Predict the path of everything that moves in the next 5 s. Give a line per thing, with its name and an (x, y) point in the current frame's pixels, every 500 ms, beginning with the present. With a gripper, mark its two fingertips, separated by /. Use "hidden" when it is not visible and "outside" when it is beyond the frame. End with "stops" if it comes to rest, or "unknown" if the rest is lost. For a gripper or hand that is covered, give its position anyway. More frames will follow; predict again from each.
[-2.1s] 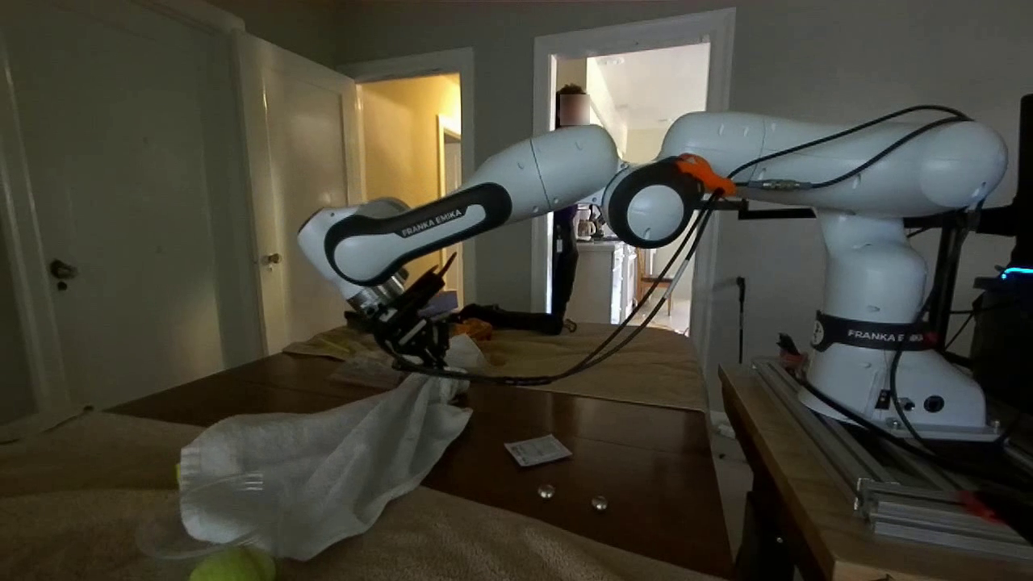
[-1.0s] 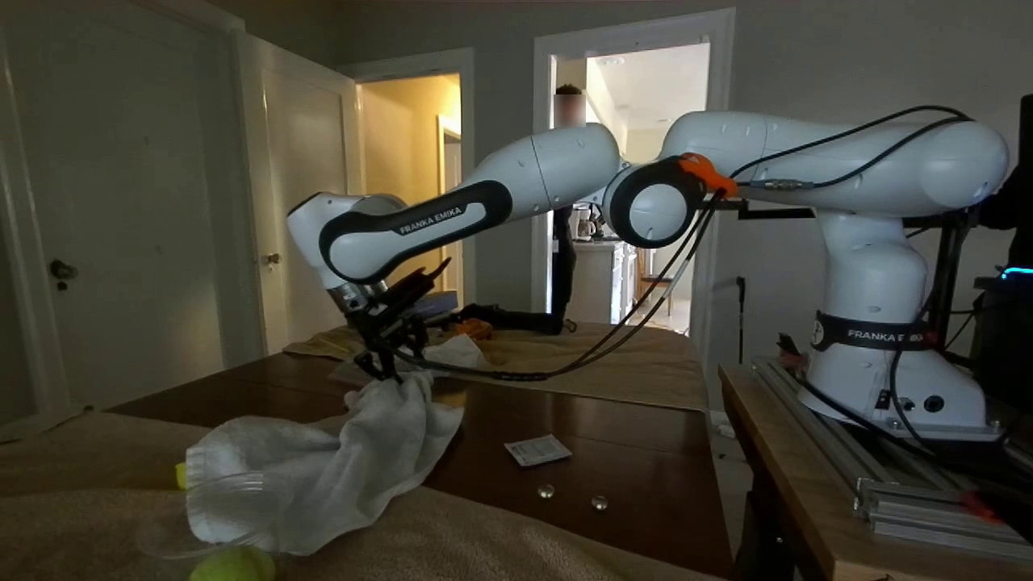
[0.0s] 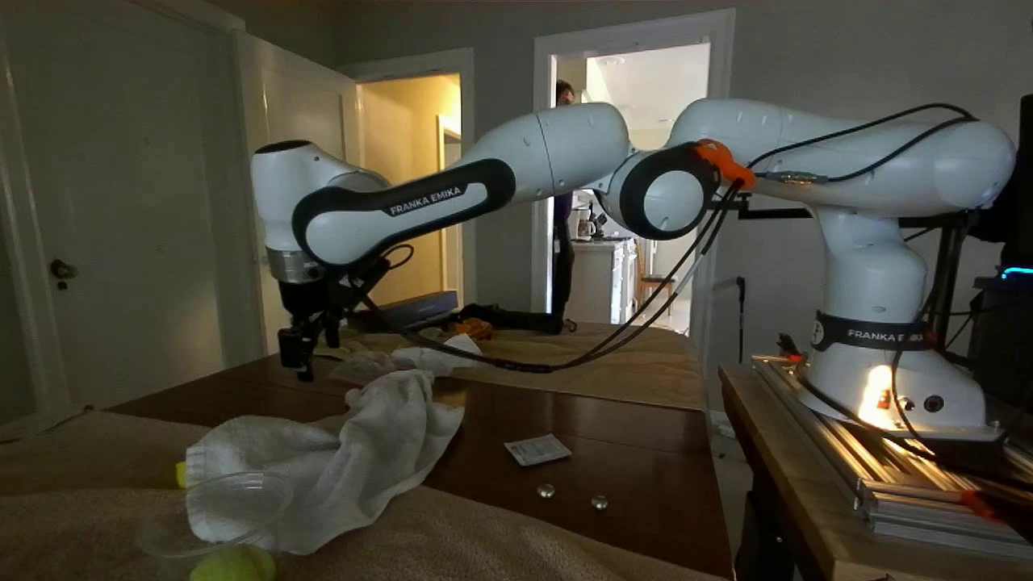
white towel: (321, 466) (321, 466) (321, 466) (321, 466) (322, 466) (317, 461) (301, 449) (283, 447) (280, 449) (296, 448) (308, 452)
gripper: (333, 345)/(307, 376) (272, 350)/(248, 382) (237, 375)/(205, 403) (238, 407)/(203, 435) (245, 430)/(223, 450) (240, 436)/(236, 440) (193, 402)/(192, 404) (149, 403)/(149, 406) (138, 431)/(141, 434) (180, 399)/(181, 402) (213, 420)/(213, 423)

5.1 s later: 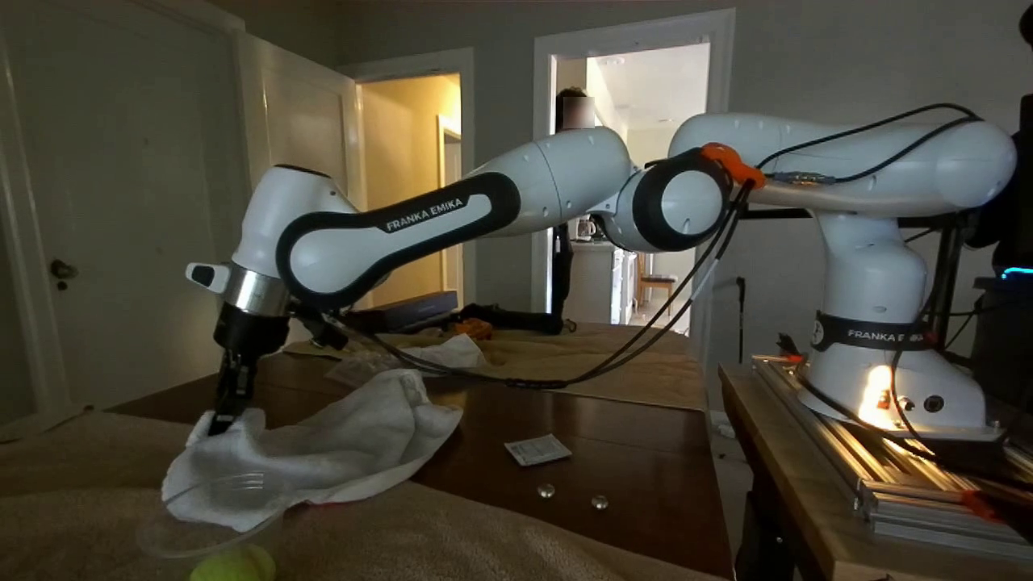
gripper: (219, 428)/(219, 431) (237, 442)/(237, 444) (238, 435)/(238, 444) (283, 356)/(271, 376) (323, 354)/(301, 375) (295, 367)/(276, 388) (269, 393)/(258, 417) (271, 433)/(275, 457) (268, 458)/(285, 483) (247, 455)/(272, 480) (250, 458)/(278, 482)

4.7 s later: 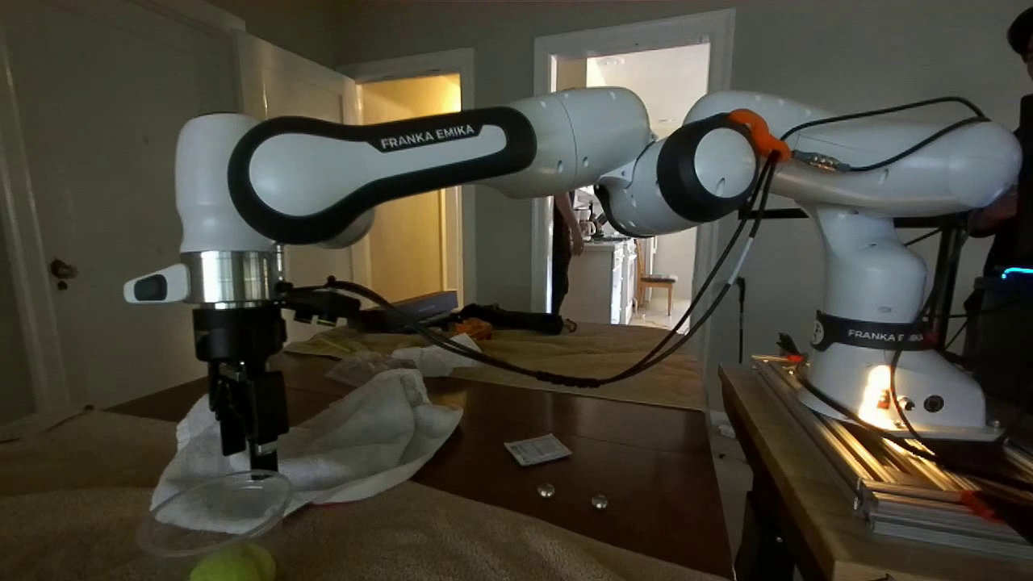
gripper: (238, 450)/(265, 474) (266, 476)/(299, 497) (269, 481)/(306, 502) (244, 429)/(256, 457) (247, 441)/(241, 478) (280, 439)/(263, 477) (293, 457)/(271, 500) (273, 467)/(250, 517) (275, 500)/(261, 544) (276, 523)/(272, 538) (273, 525)/(273, 527)

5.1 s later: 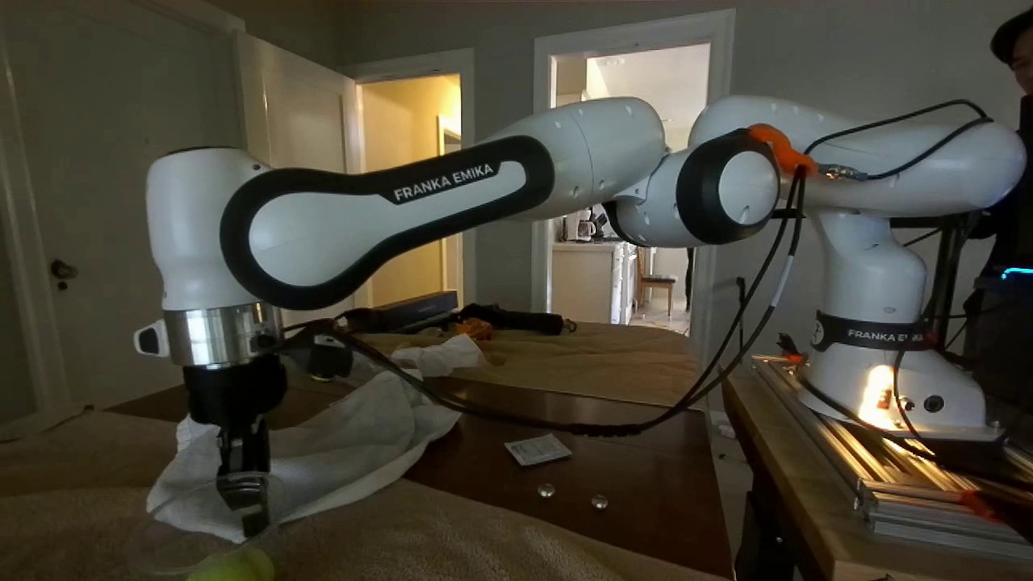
white towel: (299, 457) (279, 468) (273, 495) stops
gripper: (260, 524)/(260, 526) (179, 538)/(180, 539) outside outside (199, 449)/(206, 474) (245, 387)/(226, 416) (304, 381)/(269, 410) (346, 392)/(298, 423) (356, 396)/(309, 429) (387, 357)/(342, 389) (418, 339)/(375, 373)

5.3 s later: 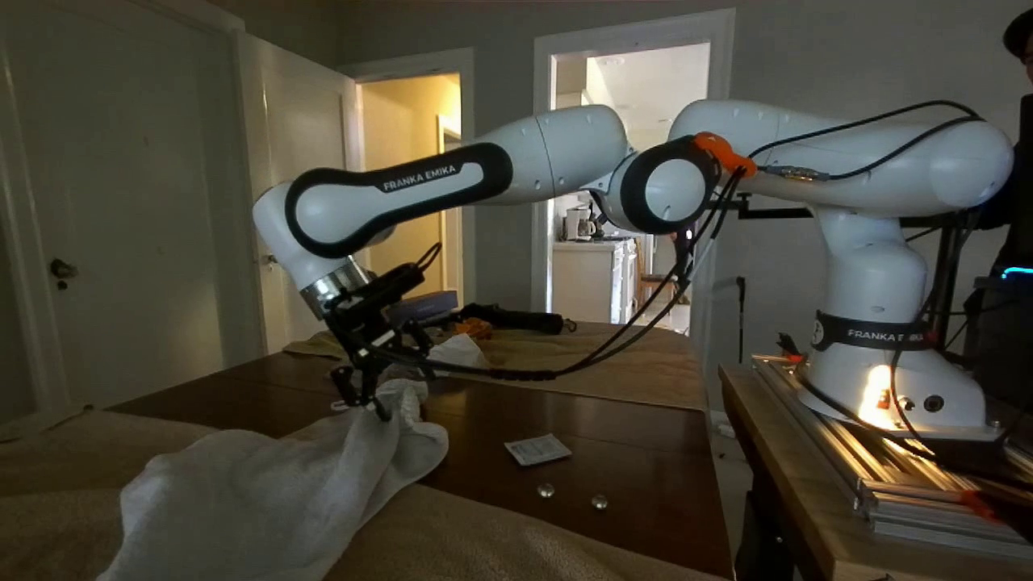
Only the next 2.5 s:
gripper: (432, 380)/(389, 416) (424, 414)/(386, 445) (403, 403)/(388, 414) (398, 352)/(395, 354) (414, 345)/(404, 352) (426, 337)/(389, 365)

